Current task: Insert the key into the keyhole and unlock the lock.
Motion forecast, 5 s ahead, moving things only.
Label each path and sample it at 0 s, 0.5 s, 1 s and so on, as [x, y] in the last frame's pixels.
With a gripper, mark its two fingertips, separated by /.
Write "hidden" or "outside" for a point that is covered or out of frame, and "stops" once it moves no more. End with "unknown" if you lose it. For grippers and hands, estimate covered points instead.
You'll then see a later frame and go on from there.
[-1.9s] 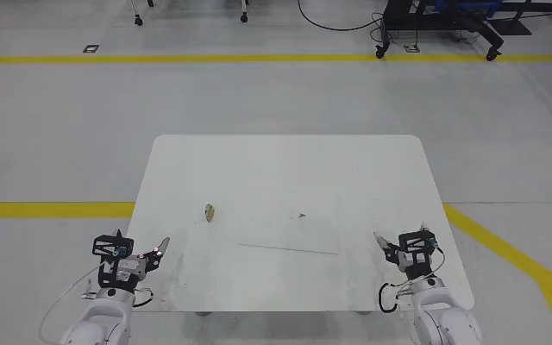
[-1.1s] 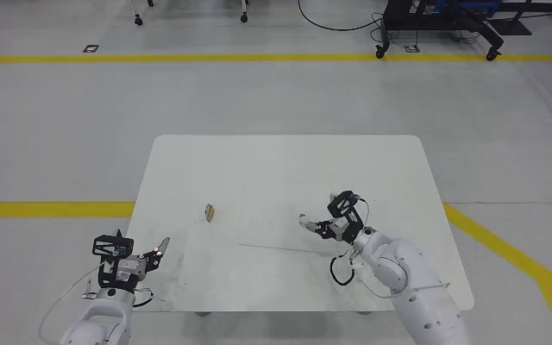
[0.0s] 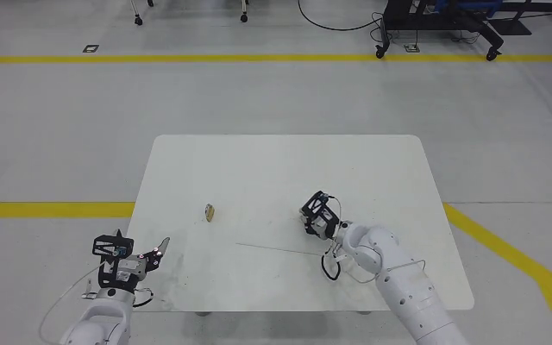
small silver key: [302, 214] [322, 200] [329, 199] [323, 200] [305, 201] [288, 201] [278, 208] [270, 216] [264, 221] stops
robot's left gripper: [115, 233]/[171, 240] [115, 233]/[171, 240] [115, 233]/[171, 240] [104, 214]/[149, 208] [153, 197]/[196, 199] [206, 210]/[211, 184] [253, 227]/[240, 194] [253, 224]/[252, 202] [257, 221]/[259, 208] [259, 217]/[259, 215] [258, 217]/[258, 217]
robot's right gripper: [298, 214]/[298, 214] [321, 196]/[321, 196] [333, 194]/[333, 195] [319, 194]/[319, 194] [299, 196]/[299, 196] [290, 194]/[290, 194] [282, 198]/[282, 199] [267, 213]/[267, 213] [263, 217]/[263, 217] stops

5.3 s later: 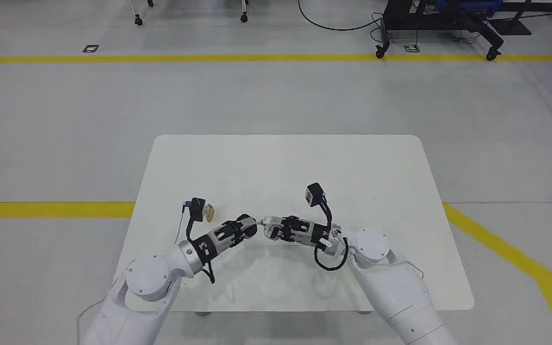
small silver key: [262, 223] [262, 230] [263, 234] [263, 236] [262, 235] [289, 206] [293, 202] [297, 199] stops
brass padlock: [210, 212] [210, 212] [210, 212] [210, 212] [210, 212] [210, 212] [210, 212] [210, 212] [210, 210] [211, 202] [212, 193]
robot's left gripper: [255, 219]/[255, 219] [259, 227]/[259, 226] [258, 229]/[258, 229] [257, 230]/[257, 230] [246, 231]/[251, 216] [163, 218]/[190, 207] [180, 216]/[220, 214] [186, 211]/[220, 211] [197, 209]/[218, 209] [206, 208]/[211, 209] [208, 206]/[209, 206]
robot's right gripper: [264, 218]/[264, 225] [262, 232]/[262, 233] [263, 227]/[264, 232] [262, 234]/[262, 234] [264, 232]/[264, 233] [292, 205]/[292, 205] [303, 194]/[303, 195] stops

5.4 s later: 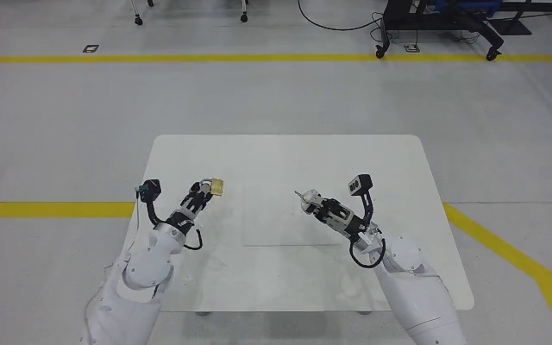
small silver key: [300, 196] [308, 186] [317, 177] [318, 172] [309, 175] [302, 176] [304, 173] [307, 171] [312, 168] [317, 166] [325, 168]
brass padlock: [213, 186] [233, 186] [254, 186] [271, 186] [283, 186] [293, 186] [294, 185] [294, 182] [291, 178] [288, 173] [287, 166]
robot's left gripper: [208, 184]/[208, 184] [219, 179]/[219, 179] [231, 182]/[231, 182] [279, 182]/[279, 181] [292, 182]/[292, 182] [289, 183]/[289, 182] [292, 182]/[292, 182] [292, 181]/[292, 181] [293, 178]/[293, 177] [286, 162]/[286, 161] [298, 156]/[297, 156]
robot's right gripper: [303, 194]/[303, 195] [303, 194]/[303, 195] [303, 194]/[303, 195] [321, 166]/[321, 166] [311, 169]/[311, 169] [304, 177]/[304, 177] [309, 171]/[309, 172] [305, 172]/[305, 172] [295, 179]/[294, 179] [330, 163]/[330, 163] [355, 159]/[354, 159]

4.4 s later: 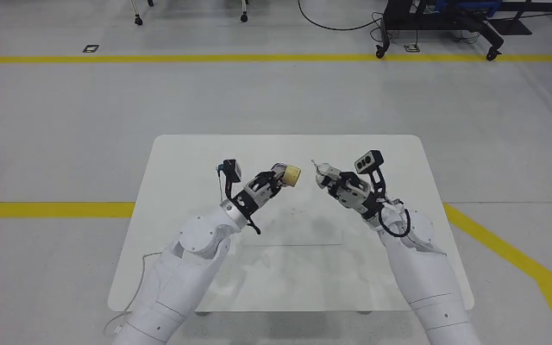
small silver key: [316, 166] [324, 168] [332, 170] [335, 172] [320, 177] [312, 179] [313, 179] [313, 179] [312, 179] [312, 179] [307, 175]
brass padlock: [288, 174] [287, 168] [286, 161] [287, 157] [293, 161] [297, 163] [299, 163] [299, 165] [299, 167] [301, 168] [297, 165]
robot's left gripper: [289, 165]/[288, 165] [298, 156]/[297, 156] [298, 156]/[297, 156] [291, 154]/[291, 153] [297, 160]/[296, 160] [301, 158]/[301, 158] [302, 158]/[302, 157] [303, 161]/[304, 161] stops
robot's right gripper: [318, 167]/[317, 167] [355, 159]/[354, 159] [355, 159]/[354, 159] [338, 177]/[338, 177] [319, 180]/[319, 181] [314, 179]/[314, 179] [313, 179]/[313, 179] [316, 177]/[316, 177] [313, 179]/[313, 180] stops

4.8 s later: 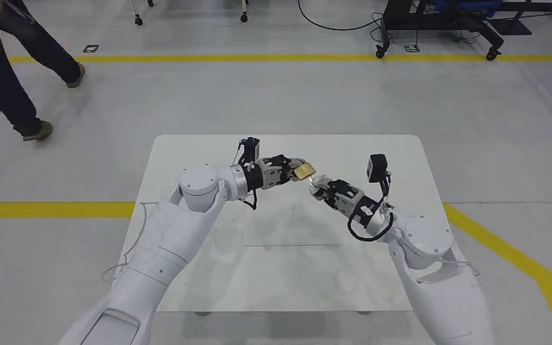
small silver key: [311, 179] [301, 168] [291, 156] [290, 152] [297, 152] [302, 152] [303, 150] [298, 147] [296, 149] [294, 151] [300, 153]
brass padlock: [302, 169] [291, 158] [280, 147] [280, 145] [287, 148] [293, 149] [293, 146] [288, 140] [286, 140] [284, 141] [290, 142]
robot's left gripper: [305, 163]/[305, 163] [302, 161]/[302, 161] [279, 135]/[279, 135] [273, 134]/[273, 134] [294, 147]/[294, 147] [298, 143]/[298, 142] [299, 140]/[299, 139] [289, 131]/[289, 131] [284, 128]/[284, 128] [285, 131]/[285, 130] [291, 131]/[291, 131]
robot's right gripper: [312, 179]/[312, 180] [310, 169]/[310, 182] [339, 156]/[324, 188] [337, 157]/[304, 190] [318, 144]/[300, 153] [307, 146]/[306, 146] [306, 143]/[306, 143] [344, 123]/[312, 142] [338, 130]/[301, 161] [309, 143]/[291, 168] [309, 143]/[292, 166]

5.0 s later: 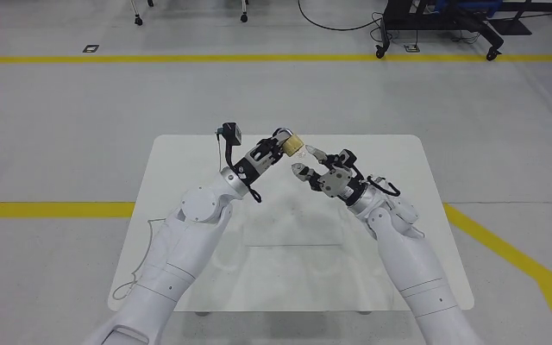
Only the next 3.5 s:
small silver key: [300, 153] [299, 157] [299, 159] [301, 158] [303, 156] [300, 161] [295, 210] [292, 216]
brass padlock: [290, 142] [290, 146] [290, 148] [291, 148] [291, 148] [290, 152] [291, 198] [293, 206]
robot's left gripper: [291, 131]/[291, 131] [292, 135]/[292, 135] [292, 137]/[292, 137] [293, 138]/[293, 138] [288, 135]/[288, 135] [288, 141]/[288, 141] [292, 188]/[293, 188] [287, 200]/[300, 200]
robot's right gripper: [309, 143]/[292, 166] [304, 150]/[293, 165] [299, 159]/[299, 160] [302, 159]/[302, 160] [307, 156]/[307, 156] [339, 133]/[313, 159] [367, 124]/[323, 162] [367, 124]/[323, 162]

